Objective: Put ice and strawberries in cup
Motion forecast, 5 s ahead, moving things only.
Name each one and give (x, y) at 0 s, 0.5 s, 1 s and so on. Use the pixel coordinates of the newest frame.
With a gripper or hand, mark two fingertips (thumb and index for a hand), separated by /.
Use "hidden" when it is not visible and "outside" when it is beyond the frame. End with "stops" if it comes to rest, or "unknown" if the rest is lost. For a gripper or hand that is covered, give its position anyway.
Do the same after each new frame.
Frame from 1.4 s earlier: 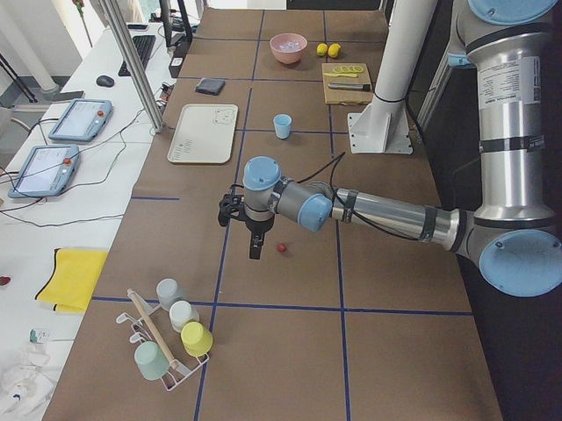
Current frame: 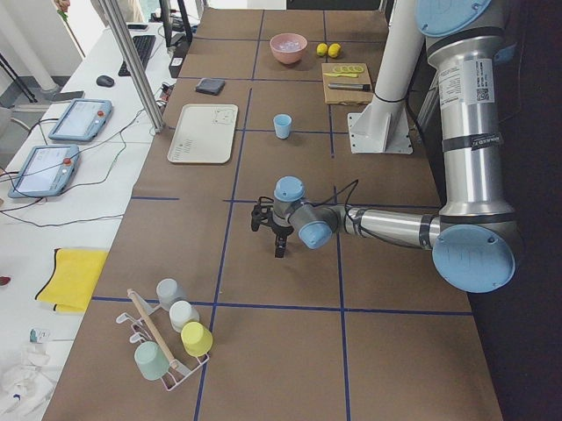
red strawberry: hidden (281, 248) (282, 242) (284, 232) (285, 225) hidden hidden hidden hidden hidden hidden
black robot gripper: (279, 257)/(281, 244) (281, 254)/(282, 246) (282, 247)/(283, 241) (284, 236)/(285, 230) (286, 206)/(287, 200) (287, 160)/(287, 155) (286, 142)/(286, 138) (285, 125)/(285, 121) (284, 113)/(284, 109) stops
person's hand: outside outside outside outside outside outside outside outside (67, 7)/(65, 10) (56, 11)/(54, 15) (45, 16)/(43, 19)

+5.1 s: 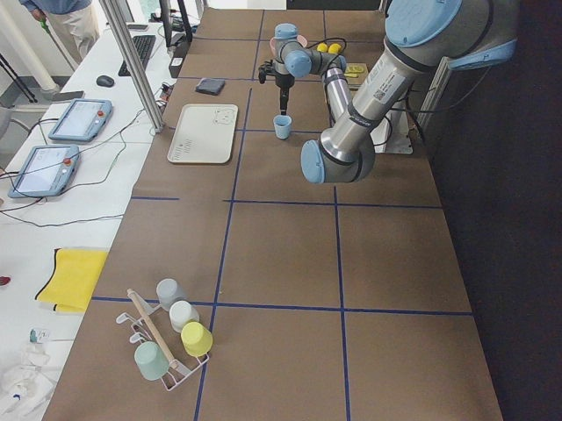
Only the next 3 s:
black robot gripper: (284, 116)/(284, 111) (272, 139)/(274, 132) (261, 170)/(265, 160) (259, 217)/(262, 204) (261, 260)/(262, 245) (262, 280)/(264, 264) (264, 300)/(265, 283)
person's hand: (43, 17)/(40, 20) (38, 26)/(35, 30) (37, 37)/(34, 42) (33, 50)/(30, 55) (21, 57)/(17, 62) (16, 59)/(13, 64) (12, 60)/(9, 66)

